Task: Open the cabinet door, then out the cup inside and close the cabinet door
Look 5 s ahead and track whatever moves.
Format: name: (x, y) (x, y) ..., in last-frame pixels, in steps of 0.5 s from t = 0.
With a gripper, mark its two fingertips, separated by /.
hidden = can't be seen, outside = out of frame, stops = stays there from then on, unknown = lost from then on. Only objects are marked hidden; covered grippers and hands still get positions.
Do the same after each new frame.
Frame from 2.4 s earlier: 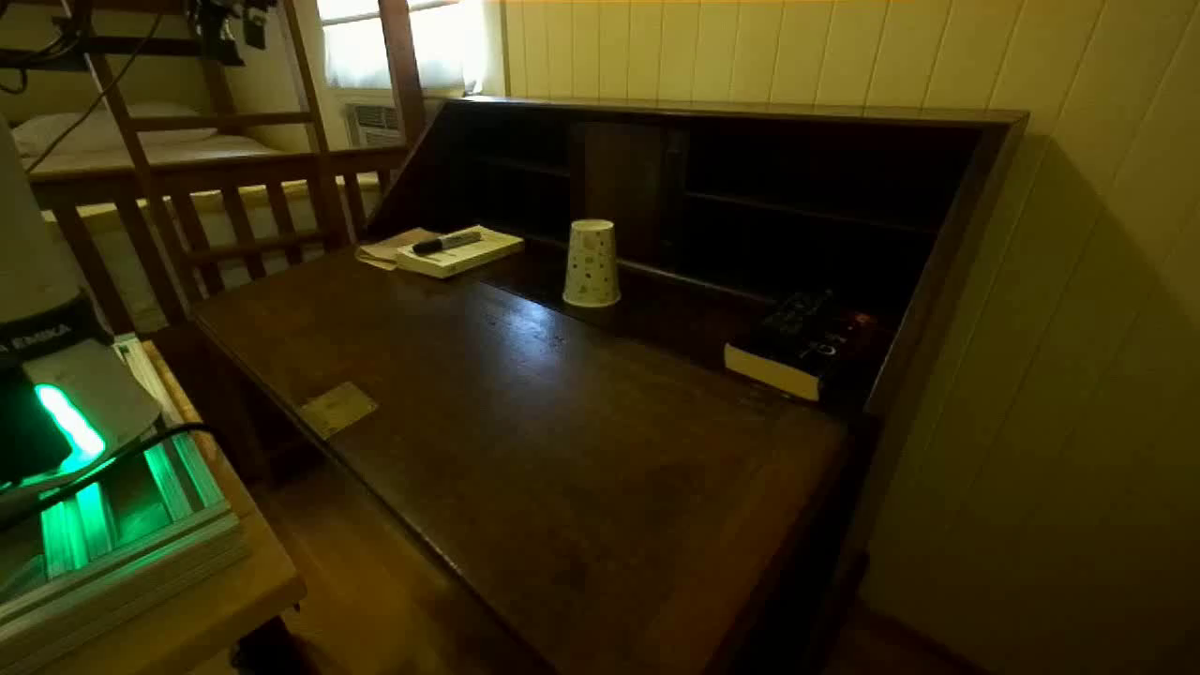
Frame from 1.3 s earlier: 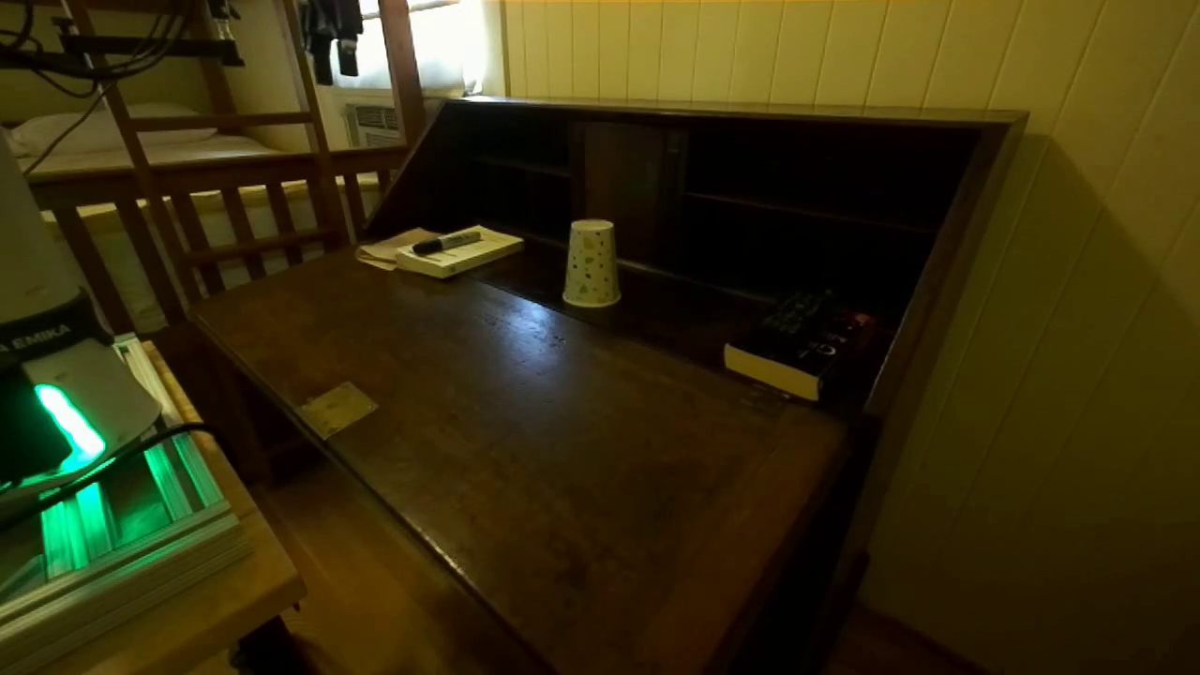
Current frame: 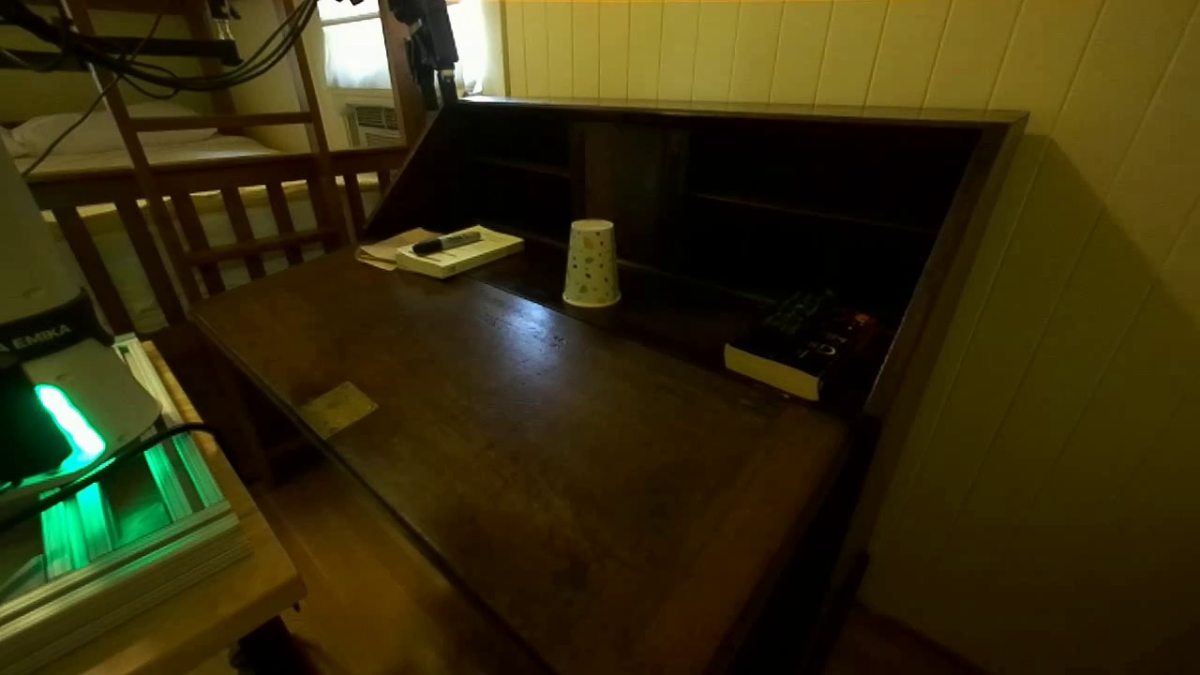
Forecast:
gripper: (453, 100)/(436, 109) (459, 104)/(445, 113) (498, 122)/(483, 130) (530, 138)/(519, 146) (549, 147)/(544, 152) (560, 156)/(555, 157) (572, 153)/(564, 153) (580, 157)/(571, 157) (587, 156)/(578, 155) stops

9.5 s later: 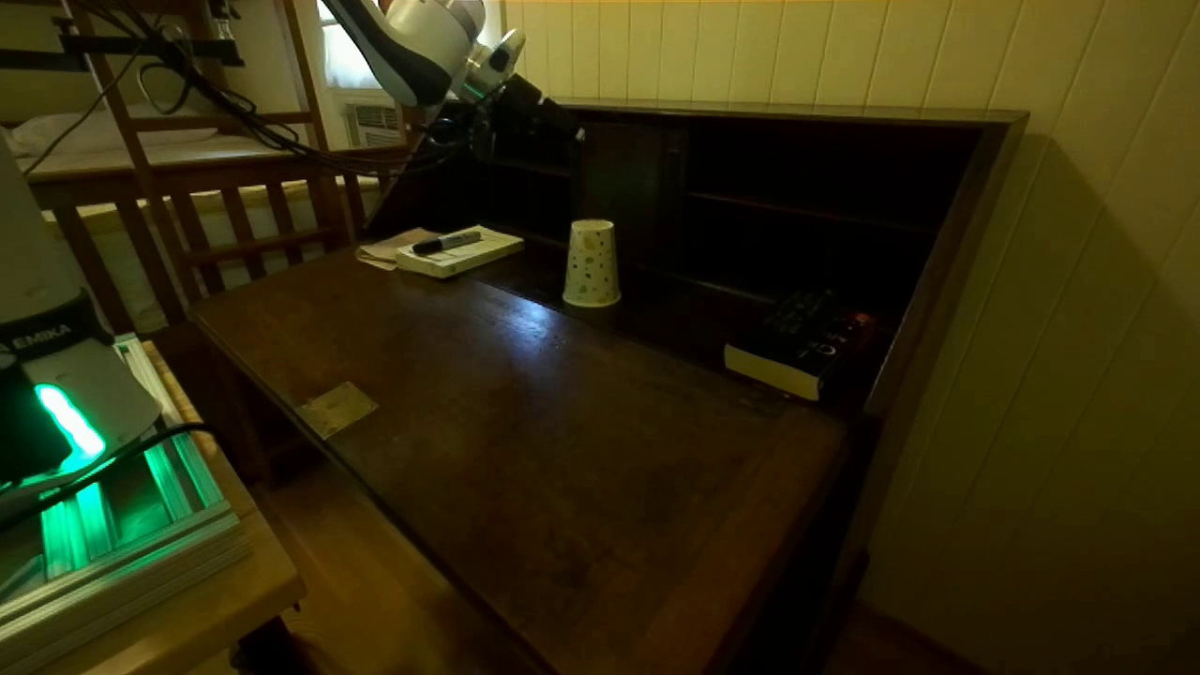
small wooden cabinet door: (619, 195) (617, 197) (617, 197) (615, 200) (624, 204) (630, 205) (636, 206) stops
gripper: (595, 148)/(584, 159) (590, 141)/(579, 157) (586, 141)/(576, 159) (602, 127)/(598, 150) (616, 109)/(616, 137) (618, 110)/(619, 139) (630, 110)/(633, 141) (629, 116)/(627, 142) (604, 114)/(604, 134) (587, 153)/(583, 163) (588, 178)/(583, 189)

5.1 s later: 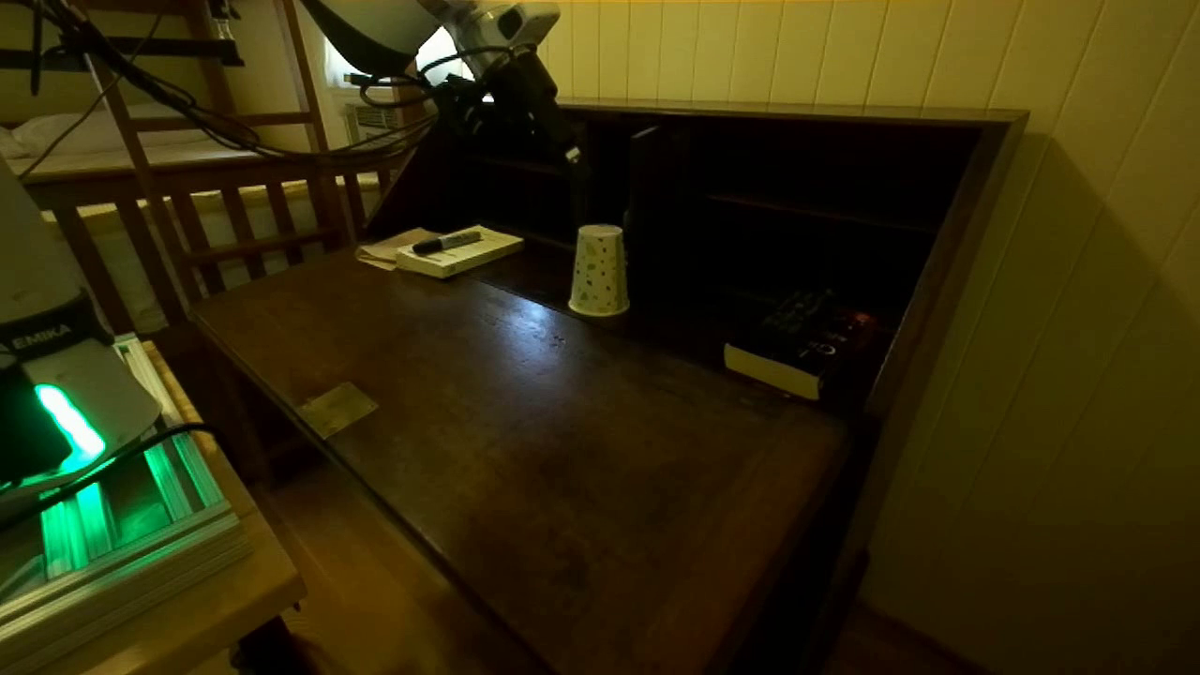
dotted paper cup: (598, 272) (598, 272) (598, 272) (598, 272) (598, 272) (598, 271) (597, 270) (596, 267) (586, 255) (582, 241) (602, 223)
gripper: (589, 178)/(583, 189) (588, 179)/(583, 190) (589, 204)/(585, 207) (598, 218)/(590, 216) (600, 231)/(591, 227) (603, 236)/(594, 230) (606, 243)/(599, 238) (601, 238)/(592, 235) (588, 230)/(576, 228) (591, 210)/(577, 209) (611, 194)/(595, 194)

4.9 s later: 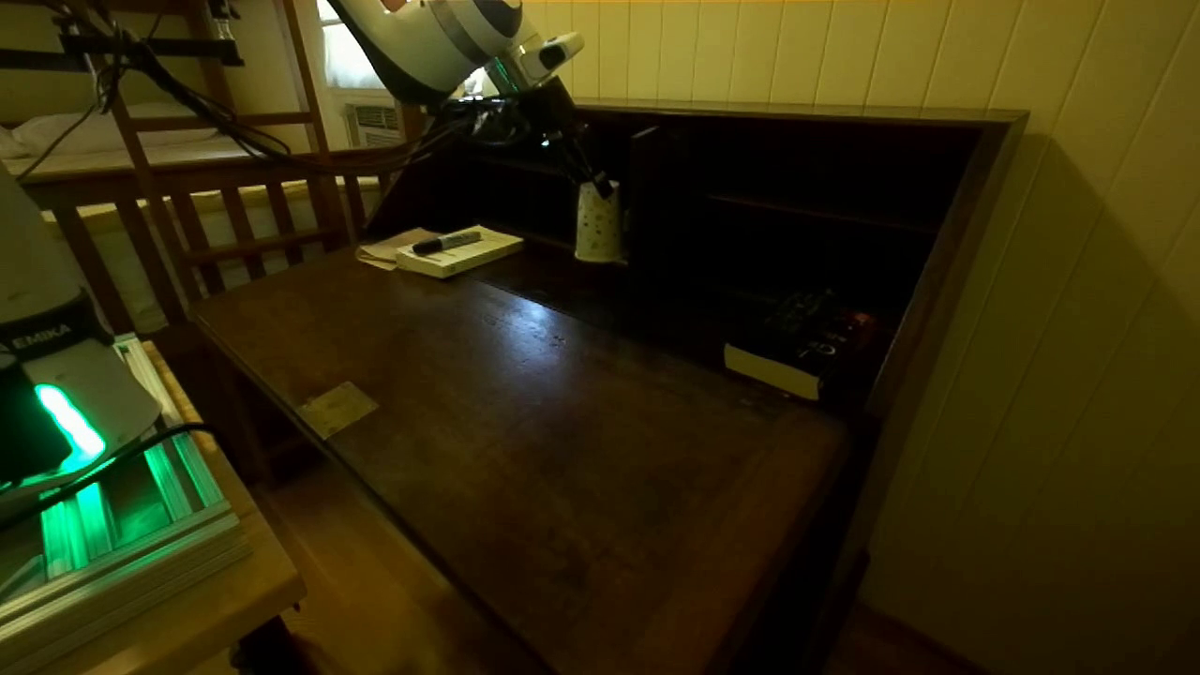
dotted paper cup: (600, 223) (607, 223) (613, 221) stops
gripper: (607, 194)/(592, 195) (615, 196)/(599, 196) (623, 193)/(606, 193) (631, 193)/(615, 193) (633, 196)/(617, 196) (635, 199)/(619, 199) (633, 199)/(617, 198) (630, 198)/(611, 198) (624, 193)/(603, 195) (623, 188)/(602, 192) (634, 179)/(602, 186)

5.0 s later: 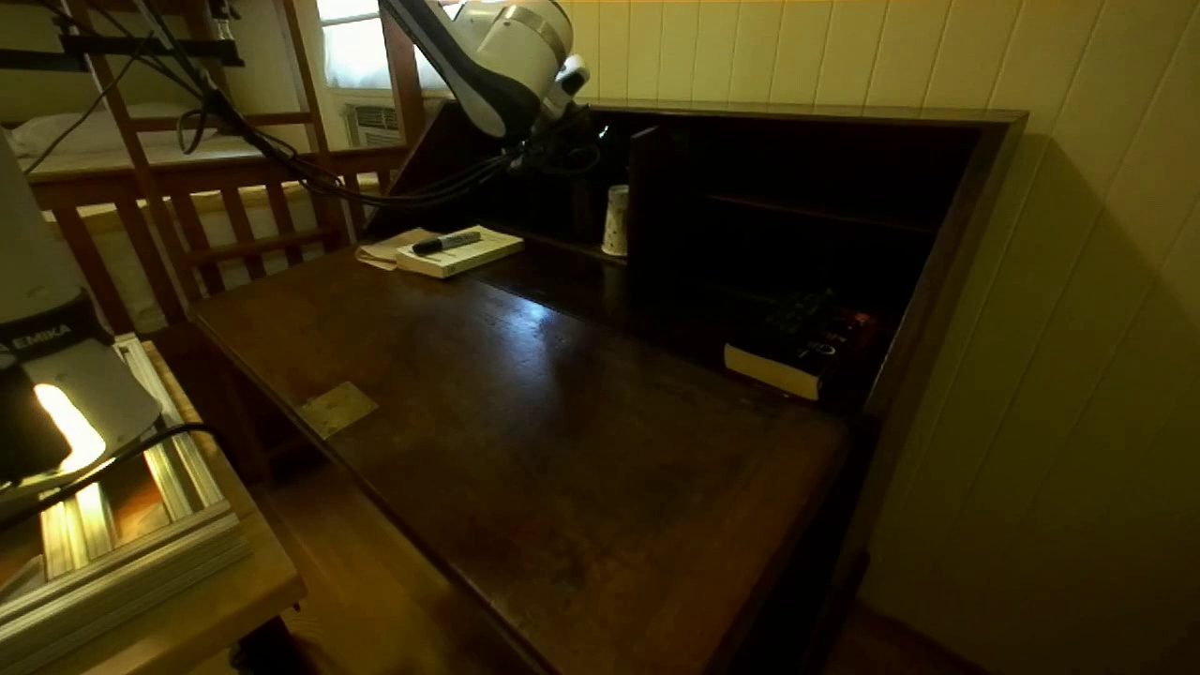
gripper: (634, 179)/(602, 186) (634, 178)/(603, 185) (629, 174)/(601, 182) (619, 161)/(595, 172) (606, 172)/(587, 184) (602, 184)/(592, 188) (604, 195)/(603, 195) (614, 202)/(613, 202) (621, 202)/(621, 202) stops

